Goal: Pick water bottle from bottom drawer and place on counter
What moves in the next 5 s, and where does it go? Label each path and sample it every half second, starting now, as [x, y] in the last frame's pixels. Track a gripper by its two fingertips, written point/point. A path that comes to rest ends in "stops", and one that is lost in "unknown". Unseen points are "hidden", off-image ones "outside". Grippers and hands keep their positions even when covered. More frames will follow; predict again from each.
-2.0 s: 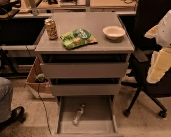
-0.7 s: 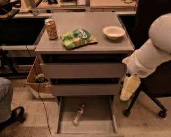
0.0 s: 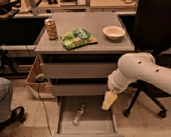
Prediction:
robot gripper: [104, 108]/[108, 78] [104, 110]/[108, 80] [101, 114]/[107, 86] [93, 119]/[100, 93] [87, 123]/[94, 100] [85, 124]/[93, 101] [83, 124]/[91, 102] [80, 123]/[89, 102] [79, 124]/[88, 104] [77, 125]/[84, 105] [74, 125]/[80, 105]

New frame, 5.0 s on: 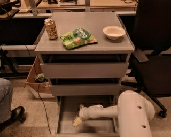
clear plastic water bottle: [79, 115] [79, 115] [79, 115] [79, 115] [79, 115] [79, 115] [79, 115] [78, 112] [79, 110] [84, 104] [85, 109]
robot gripper: [74, 125]/[80, 105] [74, 125]/[79, 105] [74, 125]/[77, 105] [77, 125]/[77, 105] [81, 124]/[77, 104] [82, 124]/[78, 105] [81, 121]/[78, 106] [81, 118]/[79, 107] [82, 114]/[81, 105] [86, 108]/[86, 99] [88, 113]/[89, 104]

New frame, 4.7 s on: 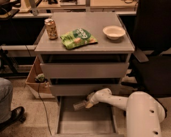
clear plastic water bottle: [84, 104] [86, 112] [90, 118] [91, 116] [92, 115] [93, 113] [95, 109] [97, 103] [96, 96] [96, 87] [99, 73]
robot gripper: [87, 108]/[87, 99] [89, 115]/[90, 107] [92, 123]/[94, 113] [93, 122]/[95, 112] [93, 120]/[96, 111] [95, 118]/[98, 110] [97, 115]/[101, 105] [99, 110]/[104, 99] [99, 102]/[104, 91] [98, 94]/[104, 83] [102, 80]/[108, 68]

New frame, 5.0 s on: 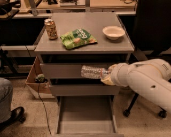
clear plastic water bottle: [99, 73] [100, 64] [101, 56] [102, 48] [104, 43] [105, 39] [105, 36] [105, 37] [105, 40] stops
robot gripper: [102, 80]/[108, 68] [103, 71]/[110, 59] [104, 63]/[111, 51] [106, 55]/[111, 44] [107, 50]/[111, 39] [109, 46]/[111, 35] [108, 43]/[109, 32] [106, 45]/[106, 30] [104, 49]/[104, 29] [107, 47]/[113, 26] [116, 46]/[128, 22]

